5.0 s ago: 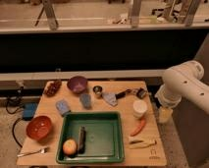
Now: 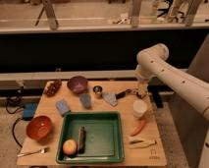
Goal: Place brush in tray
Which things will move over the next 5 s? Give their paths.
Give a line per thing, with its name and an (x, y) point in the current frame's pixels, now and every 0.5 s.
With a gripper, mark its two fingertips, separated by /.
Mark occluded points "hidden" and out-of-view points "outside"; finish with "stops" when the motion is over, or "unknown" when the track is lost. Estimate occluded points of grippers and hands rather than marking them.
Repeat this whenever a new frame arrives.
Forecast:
robot's right gripper: (139, 95)/(134, 75) (137, 94)/(131, 75) (133, 95)/(126, 77) (131, 96)/(124, 79) (132, 98)/(125, 81) (133, 99)/(126, 83) (134, 100)/(126, 84) (134, 102)/(126, 86) (134, 102)/(126, 87) stops

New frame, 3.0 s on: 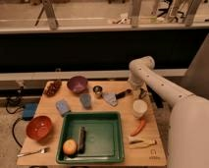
black-handled brush: (131, 93) (131, 93) (131, 93) (131, 94) (131, 94) (130, 94) (130, 95) (129, 96) (129, 97) (128, 97) (128, 98)
robot's right gripper: (134, 100)/(126, 84) (134, 102)/(126, 86) (134, 102)/(126, 87) (133, 103)/(125, 88) (133, 103)/(125, 88) (132, 103)/(124, 88) (129, 100)/(125, 92) (128, 97)/(127, 96) (128, 94)/(127, 93) (128, 93)/(128, 92) (128, 92)/(128, 91)

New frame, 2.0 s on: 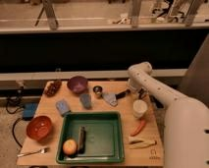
black-handled brush: (131, 94) (130, 94) (130, 95) (129, 96) (129, 97) (128, 97) (128, 98) (127, 99) (127, 99) (126, 100) (126, 101)
light blue-gray cloth: (110, 98) (111, 99) (111, 100) (111, 100) (111, 101) (112, 101) (112, 102) (112, 102) (112, 103) stops
robot's right gripper: (133, 103)/(125, 88) (132, 103)/(124, 88) (129, 100)/(125, 92) (128, 97)/(127, 96) (128, 94)/(127, 93) (128, 93)/(128, 92) (128, 92)/(128, 91) (128, 91)/(127, 90) (126, 92)/(126, 91) (124, 95)/(123, 93) (122, 97)/(122, 96)

